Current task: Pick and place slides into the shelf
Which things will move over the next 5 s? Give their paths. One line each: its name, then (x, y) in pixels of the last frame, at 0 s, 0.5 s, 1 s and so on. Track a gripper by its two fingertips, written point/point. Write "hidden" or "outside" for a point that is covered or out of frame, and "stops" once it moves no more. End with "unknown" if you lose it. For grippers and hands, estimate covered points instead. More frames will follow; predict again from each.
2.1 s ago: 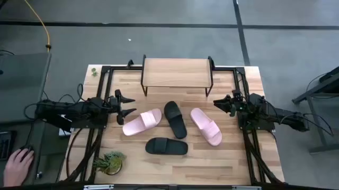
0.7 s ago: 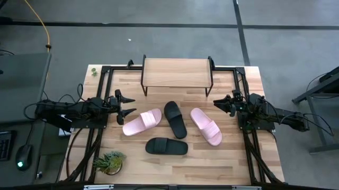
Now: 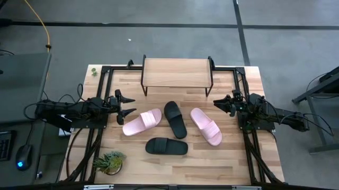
robot's left gripper: (135, 101)/(136, 109) (135, 101)/(136, 109) (134, 98)/(136, 106) (134, 98)/(136, 106) (134, 98)/(136, 106) (134, 99)/(136, 106) (134, 98)/(136, 105) (133, 97)/(134, 104) (131, 95)/(131, 102) (135, 95)/(135, 102) (138, 97)/(138, 104)
robot's right gripper: (213, 104)/(213, 102) (213, 104)/(213, 102) (213, 104)/(213, 102) (213, 107)/(213, 103) (213, 105)/(213, 101) (215, 97)/(216, 92) (216, 97)/(217, 91) (218, 96)/(218, 90) (221, 96)/(221, 90) (222, 95)/(222, 89) (213, 99)/(214, 93)

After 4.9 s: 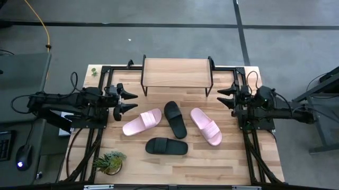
robot's right gripper: (216, 98)/(216, 92) (203, 106)/(204, 99) (194, 115)/(195, 107) (188, 121)/(189, 114) (185, 126)/(185, 118) (176, 130)/(175, 123) (174, 138)/(173, 132) (172, 140)/(171, 134) (171, 141)/(170, 135) (168, 143)/(167, 137) (167, 143)/(166, 137)

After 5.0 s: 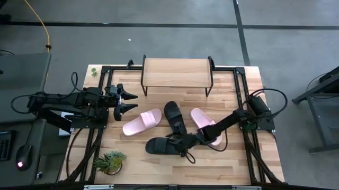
black slide sandal: (166, 146) (166, 146) (165, 147) (165, 147) (165, 146) (167, 135) (169, 121) (176, 110) (183, 98) (190, 87) (190, 82)
robot's right gripper: (167, 143)/(166, 137) (164, 145)/(162, 139) (160, 144)/(158, 139) (159, 141)/(159, 141) (158, 138)/(158, 138) (162, 125)/(162, 125) (167, 110)/(167, 110) (178, 96)/(178, 96) (187, 89)/(187, 89) (193, 78)/(193, 78) (193, 66)/(193, 66)

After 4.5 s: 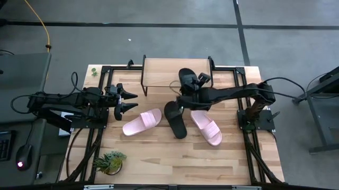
black slide sandal: (190, 87) (190, 82) (190, 77) (191, 72) (196, 71) (202, 70) stops
robot's right gripper: (193, 78)/(193, 78) (193, 66)/(193, 66) (190, 61)/(190, 61) (193, 60)/(193, 60) (205, 62)/(205, 62) (209, 59)/(209, 59) stops

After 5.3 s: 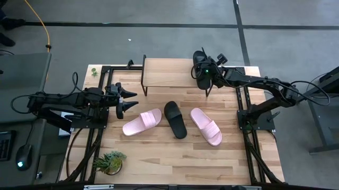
robot's right gripper: (207, 60)/(207, 60) (207, 62)/(209, 60) (204, 63)/(208, 60) (202, 65)/(207, 61) (199, 71)/(204, 67) (188, 91)/(191, 85) (185, 114)/(186, 107) (181, 119)/(181, 112) (178, 119)/(178, 113) stops

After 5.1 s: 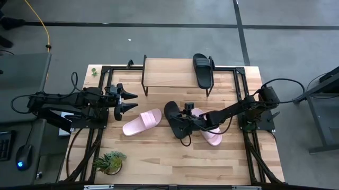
black slide sandal: (175, 120) (175, 120) (175, 120) (175, 120) (175, 119) (174, 118) (175, 117) (176, 111) (180, 105) (180, 95) (182, 84)
robot's right gripper: (178, 118)/(178, 112) (178, 118)/(178, 112) (175, 115)/(176, 110) (175, 113)/(176, 111) (175, 111)/(175, 111) (174, 109)/(174, 109) (175, 108)/(175, 108) (178, 102)/(178, 102) (183, 95)/(183, 95) (184, 84)/(184, 84) (186, 74)/(186, 74)

